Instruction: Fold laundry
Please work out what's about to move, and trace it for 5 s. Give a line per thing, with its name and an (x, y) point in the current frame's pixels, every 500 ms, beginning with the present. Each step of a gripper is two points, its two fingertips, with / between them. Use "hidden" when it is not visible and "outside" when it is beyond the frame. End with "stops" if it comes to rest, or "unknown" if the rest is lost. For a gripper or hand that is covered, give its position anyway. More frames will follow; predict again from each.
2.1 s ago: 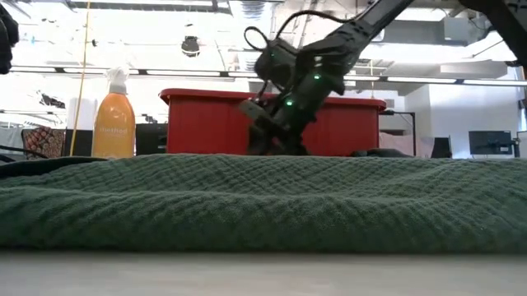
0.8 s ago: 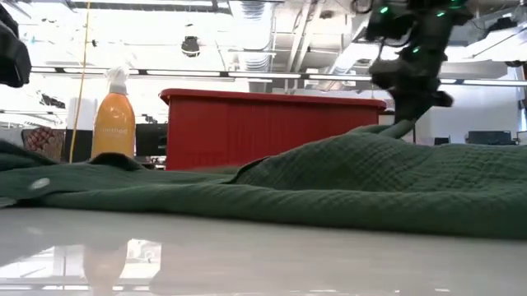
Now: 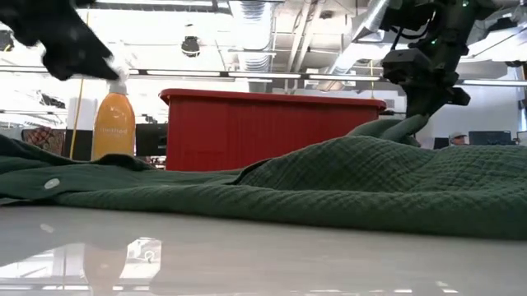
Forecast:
green button-up shirt: (296, 187) (296, 187) (296, 187) (278, 178) (259, 168) (249, 161) (247, 161) (247, 164) (280, 180) (288, 184) (288, 184)
left gripper: (118, 79)/(114, 75) (118, 151)/(122, 147) (119, 167)/(125, 163) (109, 125)/(115, 122) (94, 87)/(99, 83) (77, 68)/(82, 64) (81, 67)/(84, 63) (86, 68)/(67, 71) (91, 72)/(60, 72) (66, 107)/(62, 110) (40, 143)/(64, 148)
right gripper: (411, 123)/(417, 123) (405, 121)/(411, 121) (405, 121)/(411, 121) (405, 121)/(411, 121) (405, 121)/(411, 121) (404, 121)/(410, 121) (402, 120)/(408, 120) (399, 119)/(404, 119) stops

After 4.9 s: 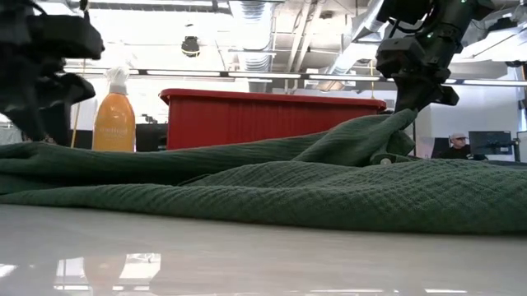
green button-up shirt: (288, 184) (288, 184) (288, 184) (288, 184) (270, 173) (269, 165) (292, 159) (315, 153) (325, 146) (315, 137) (314, 124)
left gripper: (40, 142)/(65, 148) (38, 146)/(60, 149) (37, 149)/(55, 151) (35, 153)/(49, 152) (70, 105)/(77, 103) (101, 75)/(104, 72) (127, 73)/(130, 70) (153, 70)/(156, 67) (166, 59)/(170, 56) (159, 34)/(165, 32) outside
right gripper: (399, 118)/(404, 118) (400, 117)/(405, 117) (401, 116)/(406, 116) (402, 116)/(408, 116) (433, 115)/(439, 115) (444, 107)/(451, 107) (425, 86)/(430, 87) (405, 64)/(410, 66) (416, 43)/(420, 45) (471, 21)/(477, 23) outside

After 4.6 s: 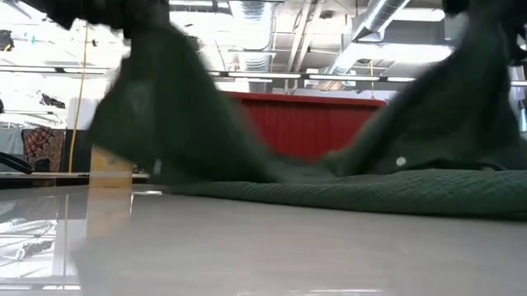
green button-up shirt: (313, 136) (315, 121) (316, 106) (305, 81) (283, 53) (295, 69) (321, 103) (293, 121) (273, 145) (273, 176) (291, 211)
left gripper: (158, 30)/(164, 27) outside outside outside outside outside outside outside (3, 139)/(9, 136) (1, 146)/(7, 144) outside

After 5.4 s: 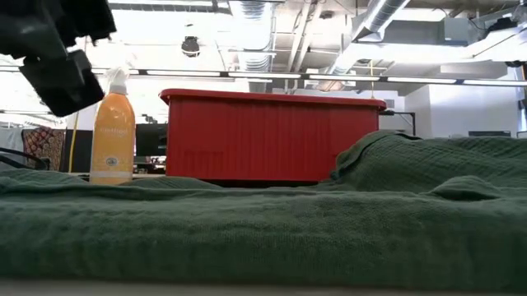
green button-up shirt: (284, 220) (282, 226) (279, 230) (276, 232) (276, 232) (276, 232) (276, 232) (277, 230) (278, 225) (280, 220) (283, 187)
left gripper: outside outside outside outside outside (176, 137)/(181, 133) (174, 166)/(180, 164) (162, 179)/(169, 178) (158, 172)/(164, 171) (154, 165)/(160, 164) (91, 128)/(97, 127)
right gripper: outside outside outside outside outside (386, 109)/(390, 111) (386, 135)/(392, 137) (398, 146)/(405, 146) (402, 131)/(409, 131) (407, 117)/(413, 117) (473, 55)/(480, 55)

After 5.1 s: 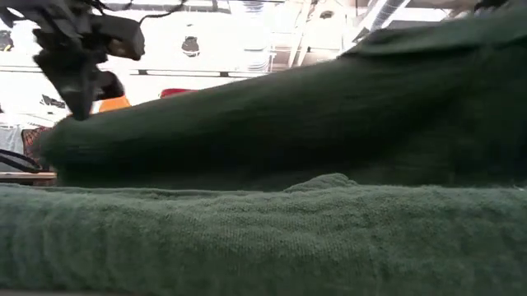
green button-up shirt: (284, 181) (279, 200) (275, 219) (272, 230) (272, 230) (272, 230) (272, 218) stops
left gripper: (78, 120)/(84, 119) outside outside outside outside outside outside outside (9, 99)/(48, 117) (20, 106)/(58, 125) (25, 105)/(62, 124)
right gripper: (486, 43)/(494, 43) outside outside outside outside outside (513, 169)/(521, 169) outside outside outside outside

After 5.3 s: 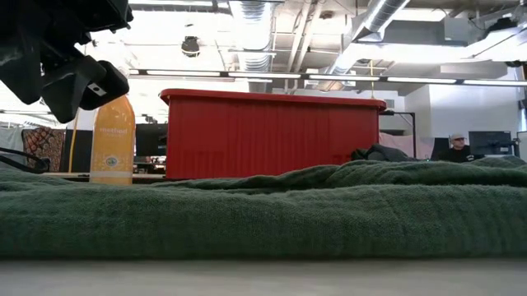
green button-up shirt: (272, 215) (272, 213) (272, 213) (276, 210) (276, 206) (282, 197) (288, 188) (293, 181) stops
left gripper: (29, 104)/(64, 123) (137, 60)/(157, 88) (306, 87)/(314, 77) (397, 162)/(405, 150) (347, 177)/(371, 169) (321, 144)/(339, 139) (296, 112)/(307, 108) (274, 86)/(280, 82) (265, 83)/(270, 80) (261, 81)/(267, 77) (260, 79)/(266, 76)

